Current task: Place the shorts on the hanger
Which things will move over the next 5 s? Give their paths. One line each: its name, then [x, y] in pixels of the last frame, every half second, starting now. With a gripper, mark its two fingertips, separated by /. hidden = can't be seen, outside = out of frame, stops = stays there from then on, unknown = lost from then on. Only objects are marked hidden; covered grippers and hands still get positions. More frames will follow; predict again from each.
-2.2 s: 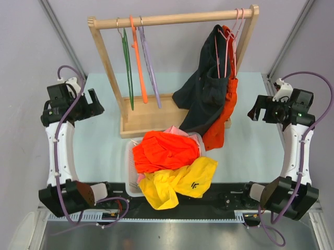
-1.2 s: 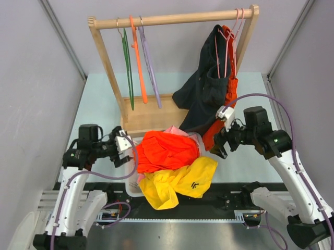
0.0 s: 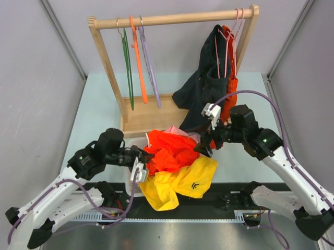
orange shorts with white drawstring: [170, 151] [170, 151] [169, 153] [175, 159] [183, 165] [182, 164] [178, 155] [175, 139] [181, 145] [176, 152] [177, 156]
robot's left gripper: [155, 157]/[155, 157] [157, 159]/[157, 159] [158, 153]/[157, 157] [151, 135]/[150, 155] [169, 140]/[164, 160] [175, 148]/[171, 159] [159, 130]/[159, 130] [138, 128]/[138, 128] [152, 122]/[152, 144] [170, 128]/[166, 143] [177, 138]/[171, 151]
robot's right gripper: [194, 149]/[203, 134] [170, 165]/[174, 147] [168, 153]/[168, 153] [199, 164]/[199, 164] [205, 180]/[205, 180] [204, 177]/[204, 177] [205, 149]/[205, 149] [225, 111]/[225, 111] [208, 109]/[209, 109] [185, 131]/[185, 131] [173, 143]/[172, 143]

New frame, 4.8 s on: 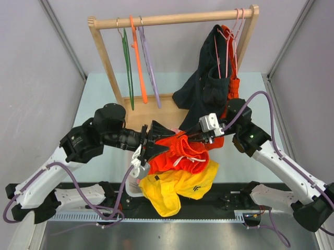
orange shorts with white drawstring: [176, 155] [178, 157] [179, 156] [173, 154] [166, 151] [163, 150] [166, 141] [168, 132] [170, 144] [169, 151] [169, 153]
robot's left gripper: [175, 135]/[170, 149] [178, 140]/[172, 152] [176, 150]/[172, 154] [165, 145]/[165, 145] [142, 133]/[142, 133] [140, 130]/[140, 130] [136, 125]/[136, 125] [128, 110]/[128, 110] [131, 128]/[131, 128] [138, 148]/[138, 148] [131, 128]/[139, 146]
robot's right gripper: [177, 139]/[177, 139] [169, 145]/[169, 144] [166, 148]/[166, 147] [178, 144]/[175, 125] [198, 157]/[199, 135] [184, 171]/[187, 153] [194, 143]/[194, 143] [215, 104]/[215, 104] [205, 117]/[205, 117] [196, 149]/[196, 149] [184, 121]/[188, 107]

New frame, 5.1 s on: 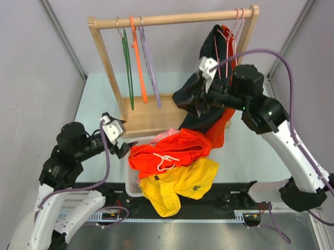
orange hanger: [138, 60] [138, 60] [138, 60] [139, 59] [140, 56] [143, 49] [147, 54] [153, 66] [169, 95] [181, 122] [175, 146]
green hanger: [127, 65] [127, 65] [127, 65] [127, 65] [127, 65] [126, 65] [127, 65] [126, 65] [126, 64] [120, 65] [118, 64]
lilac hanger: [149, 64] [149, 64] [149, 64] [150, 64] [152, 63] [158, 62] [158, 62] [156, 58] [154, 60] [154, 62] [149, 61]
robot's left gripper: [127, 122]/[138, 140] [106, 108]/[126, 120] [104, 108]/[124, 121] [105, 108]/[125, 120] [106, 106]/[126, 119] [108, 106]/[127, 119] [109, 105]/[128, 118] [111, 104]/[130, 118] [116, 108]/[133, 124] [121, 119]/[135, 138] [127, 124]/[136, 146]
robot's right gripper: [177, 104]/[183, 91] [136, 71]/[145, 63] [134, 71]/[144, 65] [139, 67]/[146, 64] [141, 66]/[142, 65] [144, 64]/[144, 64] [146, 62]/[146, 62] [158, 76]/[158, 76] [178, 104]/[178, 104] [195, 132]/[195, 132] [193, 158]/[193, 158]

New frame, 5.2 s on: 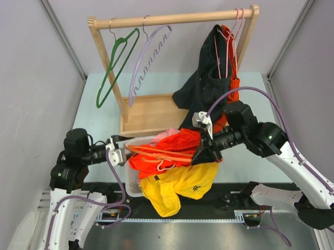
orange hanger: [171, 155] [172, 150] [174, 146] [183, 144] [186, 146] [183, 146] stops
green hanger: [117, 63] [121, 64] [122, 64] [120, 64] [123, 65] [126, 64] [129, 63] [128, 63] stops
lilac hanger: [147, 60] [147, 60] [149, 62] [153, 63] [155, 62] stops
robot's left gripper: [135, 138]/[138, 151] [142, 150]/[142, 151] [143, 147]/[144, 148] [138, 141]/[140, 149] [134, 148]/[135, 156] [134, 150]/[135, 154] [135, 155]/[135, 155] [135, 152]/[135, 152] [135, 150]/[136, 154] [138, 149]/[139, 155] [138, 150]/[139, 158]
robot's right gripper: [191, 162]/[191, 162] [185, 160]/[185, 145] [164, 148]/[163, 139] [179, 144]/[179, 143] [189, 149]/[189, 148] [184, 148]/[184, 147] [183, 145]/[182, 143] [183, 145]/[182, 143] [183, 146]/[183, 144] [184, 148]/[183, 147] [183, 149]/[182, 148]

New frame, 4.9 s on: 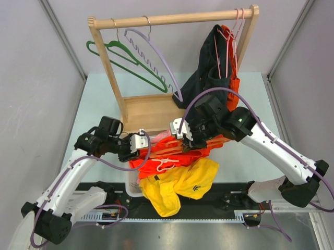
orange hanger: [183, 146] [181, 146] [178, 145] [176, 144] [175, 142] [175, 140] [175, 135] [173, 130] [172, 129] [171, 132] [171, 136]
robot's left gripper: [138, 149]/[139, 158] [139, 155]/[139, 155] [141, 148]/[141, 148] [143, 142]/[143, 146] [127, 130]/[130, 149] [141, 144]/[141, 152] [140, 142]/[140, 144] [140, 141]/[141, 144] [139, 142]/[140, 144] [136, 144]/[137, 147] [135, 147]/[135, 150]
robot's right gripper: [183, 149]/[182, 148] [182, 149]/[182, 147] [177, 147]/[176, 146] [168, 147]/[168, 146] [169, 143]/[169, 142] [169, 142]/[169, 141] [187, 138]/[188, 127] [194, 165]/[198, 151] [194, 148]/[196, 146] [213, 137]/[213, 137] [219, 137]/[219, 137]

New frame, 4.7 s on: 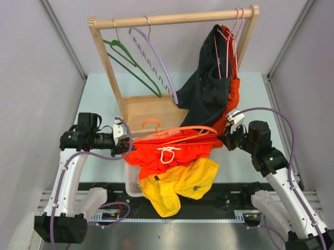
orange shorts with white drawstring: [171, 151] [170, 151] [168, 151] [166, 152] [167, 152] [172, 150] [182, 142] [188, 118] [190, 100] [192, 86] [191, 81]
orange hanger: [172, 134] [171, 139] [170, 138] [168, 139] [169, 139] [175, 135] [198, 121] [203, 83] [205, 59] [206, 43] [209, 40]
robot's left gripper: [136, 145]/[136, 148] [135, 146]/[135, 148] [137, 139]/[138, 142] [137, 141]/[137, 144] [138, 139]/[138, 142] [141, 128]/[142, 142] [142, 116]/[148, 138] [142, 117]/[148, 139] [142, 117]/[148, 139] [142, 117]/[148, 139] [156, 128]/[160, 150]
robot's right gripper: [219, 136]/[219, 136] [221, 135]/[221, 135] [208, 134]/[211, 132] [201, 137]/[207, 123] [183, 148]/[184, 137] [185, 137]/[186, 135] [211, 127]/[212, 126] [212, 89]/[213, 89] [211, 64]/[212, 64] [208, 54]/[209, 54] [207, 51]/[208, 51]

